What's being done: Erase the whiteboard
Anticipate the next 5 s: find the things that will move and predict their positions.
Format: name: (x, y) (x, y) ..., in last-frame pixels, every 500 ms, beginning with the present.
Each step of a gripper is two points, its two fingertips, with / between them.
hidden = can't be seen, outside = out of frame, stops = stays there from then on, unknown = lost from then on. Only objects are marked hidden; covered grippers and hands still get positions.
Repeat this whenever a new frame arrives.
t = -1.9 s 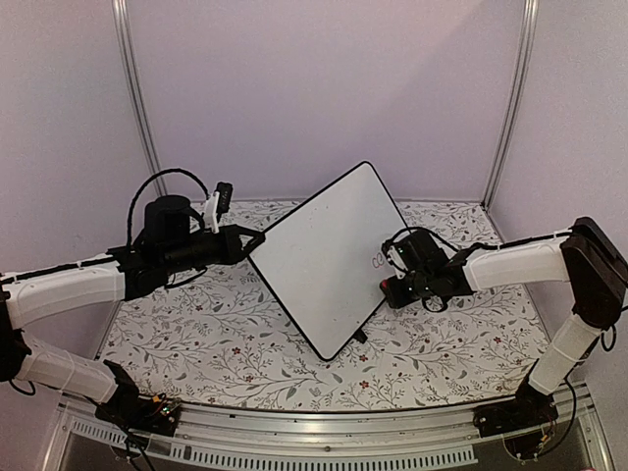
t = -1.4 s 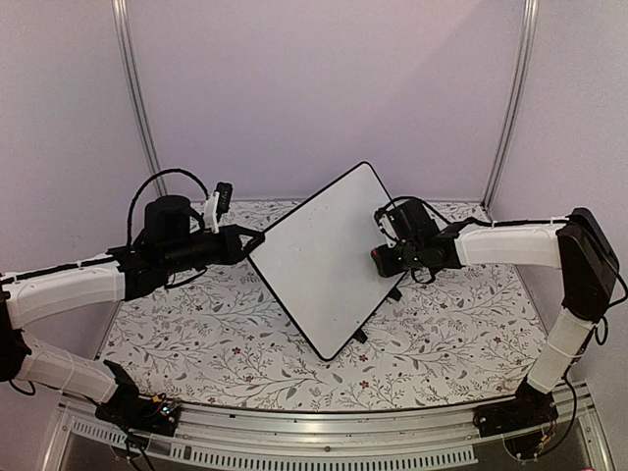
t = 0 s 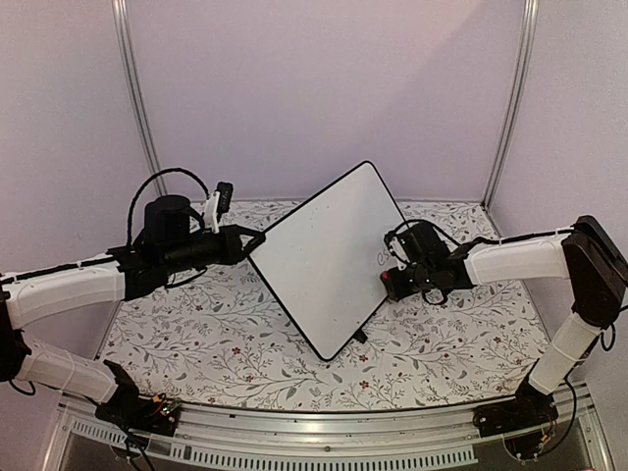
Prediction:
red and black eraser: (389, 285) (382, 260) (376, 271) (381, 272) (391, 274) (394, 278) (386, 267) (385, 275) (385, 269) (386, 262) (394, 277)
robot's right gripper: (388, 283)/(395, 281) (380, 259)/(387, 257) (374, 270)/(381, 268) (374, 273)/(381, 271) (392, 268)/(399, 267) (394, 285)/(401, 284) (380, 259)/(387, 258) (383, 280)/(390, 278) (385, 278)/(392, 276) (382, 258)/(389, 256) (393, 276)/(400, 275)

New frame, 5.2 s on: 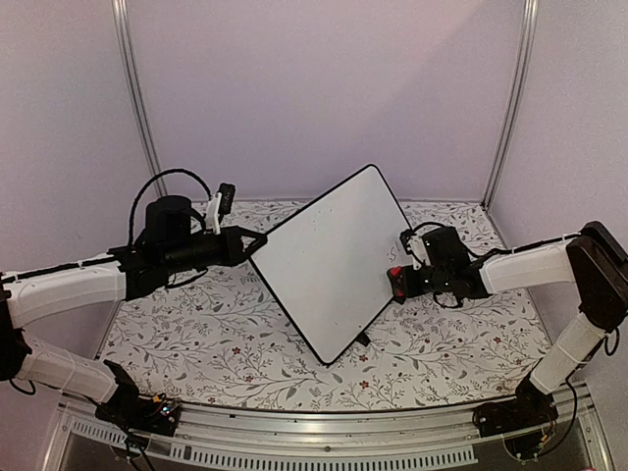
red and black eraser: (396, 282) (394, 278) (390, 260) (393, 279) (396, 279) (394, 259) (399, 267) (404, 276) (398, 261) (398, 255) (405, 270)
robot's right gripper: (393, 281)/(400, 280) (392, 276)/(399, 275) (386, 253)/(393, 252) (390, 282)/(396, 281) (396, 272)/(403, 271) (393, 258)/(400, 257) (397, 268)/(403, 266) (405, 282)/(411, 280) (392, 251)/(399, 249) (396, 255)/(402, 253) (403, 272)/(409, 270)

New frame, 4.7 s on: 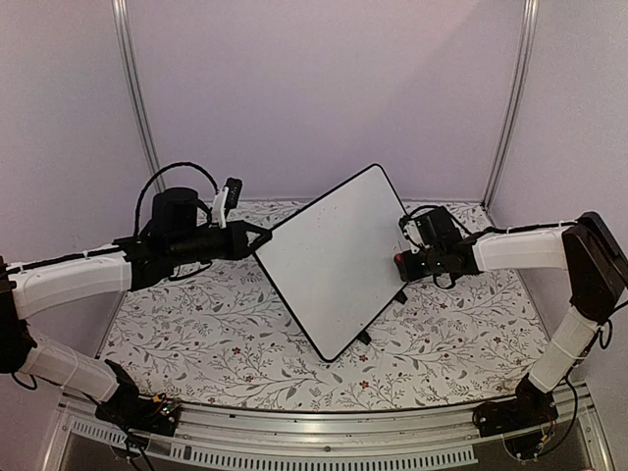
red and black eraser: (403, 266) (407, 273) (399, 257) (398, 258) (405, 270) (405, 264) (401, 248) (410, 270) (412, 273) (407, 253) (412, 254)
robot's right gripper: (401, 266)/(407, 264) (404, 275)/(410, 273) (396, 257)/(402, 255) (393, 253)/(399, 251) (405, 277)/(412, 274) (400, 256)/(407, 254) (399, 248)/(406, 246) (408, 271)/(414, 269) (411, 277)/(418, 275) (405, 249)/(412, 247) (406, 248)/(413, 246)

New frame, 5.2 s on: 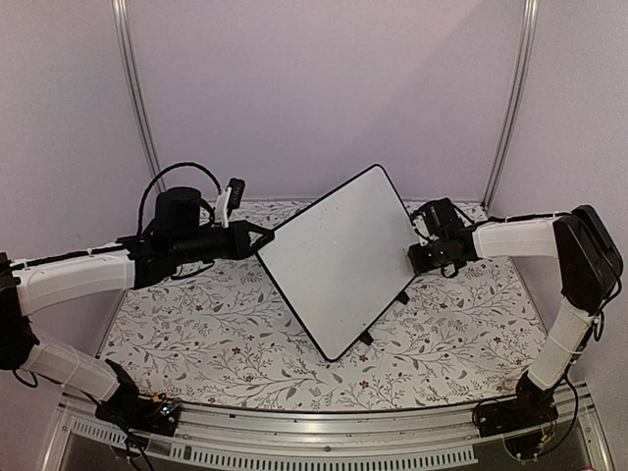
black-framed whiteboard: (346, 259) (346, 259) (346, 259) (346, 259) (346, 259) (346, 259) (346, 261) (352, 265) (353, 271) stops
red and black eraser: (415, 259) (419, 275) (412, 254) (410, 249) (412, 256) (411, 251) (406, 228) (427, 238) (464, 262) (464, 278) (457, 275)
robot's left gripper: (272, 236)/(273, 236) (273, 236)/(273, 236) (272, 236)/(273, 236) (272, 236)/(273, 236) (273, 236)/(273, 236) (273, 236)/(273, 236) (272, 237)/(273, 237) (277, 241)/(278, 241) (277, 247)/(281, 247) stops
robot's right gripper: (413, 261)/(420, 259) (417, 276)/(424, 274) (409, 254)/(416, 252) (406, 246)/(412, 244) (412, 267)/(419, 265) (409, 251)/(415, 250) (401, 228)/(408, 226) (432, 234)/(440, 234) (465, 263)/(474, 265) (461, 274)/(479, 280) (453, 277)/(472, 284)

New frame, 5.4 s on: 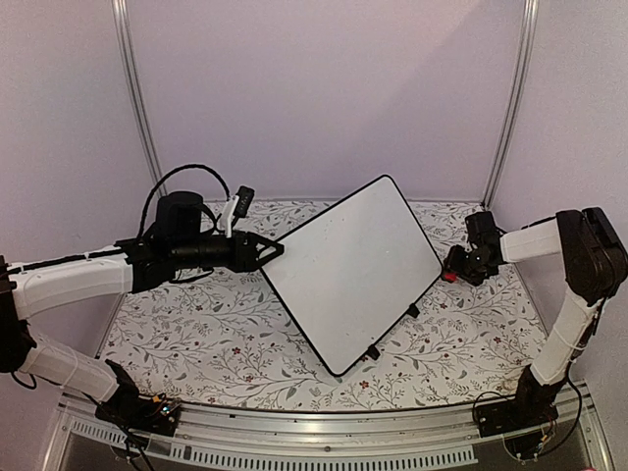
black-framed whiteboard: (353, 272) (353, 272) (353, 272) (353, 272) (353, 272) (353, 272) (347, 260) (336, 238) (330, 221) stops
robot's left gripper: (272, 246)/(282, 248) (272, 246)/(282, 248) (270, 243)/(281, 246) (245, 227)/(267, 229) (227, 220)/(252, 219) (227, 221)/(251, 220) (227, 221)/(251, 219) (221, 217)/(246, 214) (218, 215)/(243, 212) (216, 217)/(242, 213) (178, 214)/(205, 213)
robot's right gripper: (446, 265)/(463, 274) (442, 257)/(457, 270) (445, 251)/(459, 266) (426, 269)/(444, 270) (415, 306)/(433, 301) (409, 315)/(425, 308) (402, 315)/(407, 313) (365, 305)/(369, 305) (346, 284)/(355, 284) (341, 301)/(379, 296) (404, 274)/(444, 271)

